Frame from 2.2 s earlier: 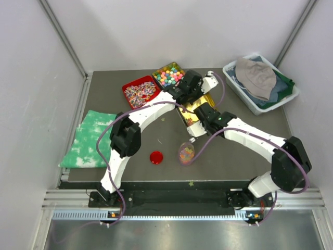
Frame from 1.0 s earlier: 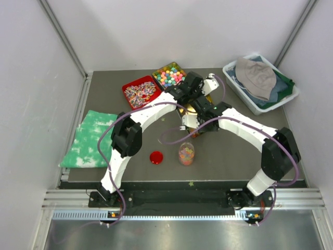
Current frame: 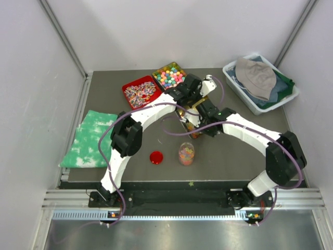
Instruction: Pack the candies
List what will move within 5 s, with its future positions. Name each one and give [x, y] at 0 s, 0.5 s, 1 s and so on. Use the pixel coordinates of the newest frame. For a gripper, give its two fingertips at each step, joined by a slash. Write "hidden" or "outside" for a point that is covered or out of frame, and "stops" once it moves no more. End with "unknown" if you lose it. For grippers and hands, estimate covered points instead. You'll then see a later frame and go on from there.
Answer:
robot's left gripper: [193, 99]/[193, 99] [193, 98]/[193, 98] [195, 102]/[195, 102] [195, 104]/[195, 104] [192, 106]/[192, 106] [190, 107]/[191, 108] [187, 101]/[193, 107] [181, 97]/[192, 104] [170, 93]/[182, 99] [171, 96]/[184, 101] [173, 96]/[185, 101]

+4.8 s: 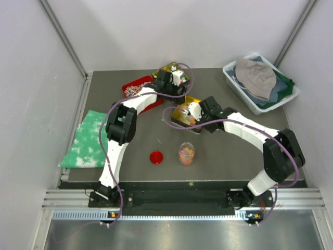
metal scoop: [195, 120] [195, 121] [199, 123] [206, 134] [207, 144] [203, 147] hidden hidden hidden hidden hidden
robot's left gripper: [172, 96]/[184, 102] [175, 95]/[186, 100] [173, 92]/[185, 97] [160, 95]/[172, 100] [147, 102]/[159, 108] [143, 99]/[156, 105] [141, 104]/[153, 109] [140, 106]/[153, 111] [139, 107]/[152, 112] [139, 108]/[151, 113] [140, 110]/[151, 114]
robot's right gripper: [209, 127]/[209, 126] [207, 129]/[207, 129] [211, 129]/[212, 129] [223, 139]/[223, 138] [225, 145]/[225, 144] [223, 142]/[223, 141] [219, 139]/[219, 138] [218, 137]/[218, 137] [217, 136]/[216, 135] [217, 135]/[216, 134] [220, 128]/[219, 127]

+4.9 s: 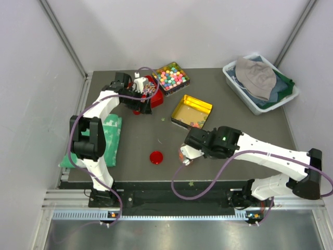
robot's left gripper: [139, 109]/[151, 113] [141, 110]/[152, 114] [140, 106]/[152, 111] [139, 104]/[151, 110] [138, 105]/[150, 110] [120, 76]/[135, 82] [77, 40]/[99, 44] [76, 42]/[98, 45] [77, 42]/[98, 45] [78, 42]/[99, 45] [88, 47]/[107, 50]
robot's right gripper: [217, 133]/[217, 133] [235, 116]/[235, 115] [238, 124]/[238, 124] [235, 126]/[235, 125] [230, 131]/[239, 121] [235, 95]/[252, 82] [266, 55]/[297, 46] [269, 54]/[301, 46] [269, 54]/[301, 46] [269, 54]/[301, 46] [253, 61]/[282, 49]

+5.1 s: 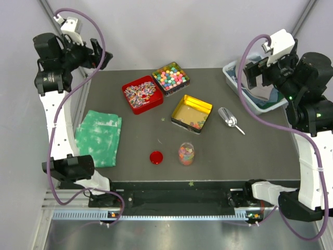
clear candy jar: [186, 154] [186, 154] [186, 154] [186, 154] [186, 154] [186, 154] [184, 153] [183, 153] [176, 144] [164, 134] [159, 132]
robot's left gripper: [93, 50]/[111, 54] [110, 71]/[124, 78] [147, 96]/[158, 107] [172, 116]/[179, 130] [181, 126]/[187, 142] [183, 131]/[188, 145] [184, 140]/[186, 147] [184, 143]/[184, 144] [177, 134]/[177, 135] [161, 121]/[162, 122] [156, 124]/[158, 126]
robot's right gripper: [245, 68]/[271, 54] [233, 80]/[254, 65] [226, 93]/[244, 78] [228, 96]/[246, 81] [230, 98]/[248, 83] [230, 99]/[249, 83] [230, 99]/[248, 84] [230, 99]/[248, 84] [230, 100]/[248, 84] [228, 101]/[245, 85] [222, 109]/[235, 91]

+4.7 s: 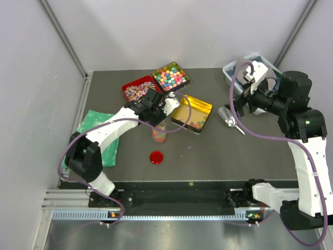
round red lid: [156, 157] [156, 157] [156, 157] hidden hidden hidden [153, 153] [161, 126] [182, 111] [183, 123] [184, 127]
robot's left gripper: [158, 122]/[158, 123] [152, 122]/[157, 128] [139, 96]/[152, 106] [95, 97]/[112, 100] [81, 109]/[97, 107] [83, 109]/[98, 106] [86, 110]/[102, 108] [114, 107]/[126, 114] [152, 100]/[158, 114] [175, 109]/[172, 128] [186, 119]/[182, 132]
robot's right gripper: [226, 103]/[242, 87] [216, 118]/[225, 98] [189, 146]/[188, 125] [162, 162]/[159, 147] [157, 165]/[155, 157] [154, 166]/[154, 162] [156, 166]/[156, 166] [165, 135]/[165, 135] [186, 114]/[186, 114] [188, 129]/[188, 129] [188, 131]/[188, 131]

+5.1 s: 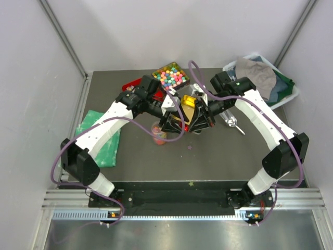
round red lid: [184, 127] [186, 126] [188, 127] [192, 123] [198, 118] hidden hidden hidden hidden hidden [187, 106]
robot's left gripper: [189, 122]/[184, 133] [186, 129]/[185, 132] [186, 130]/[185, 132] [191, 124]/[191, 126] [201, 116]/[201, 117] [204, 115]/[203, 115] [204, 114]/[204, 115] [203, 114]/[203, 115] [203, 111]/[201, 113] [166, 81]/[170, 86] [152, 113]/[159, 124]
robot's right gripper: [188, 131]/[188, 131] [190, 128]/[189, 127] [193, 127]/[189, 117] [203, 138]/[208, 120] [203, 127]/[212, 108] [201, 124]/[209, 106] [200, 121]/[205, 107] [200, 120]/[205, 107] [200, 120]/[205, 107] [200, 122]/[204, 109] [189, 113]/[194, 100]

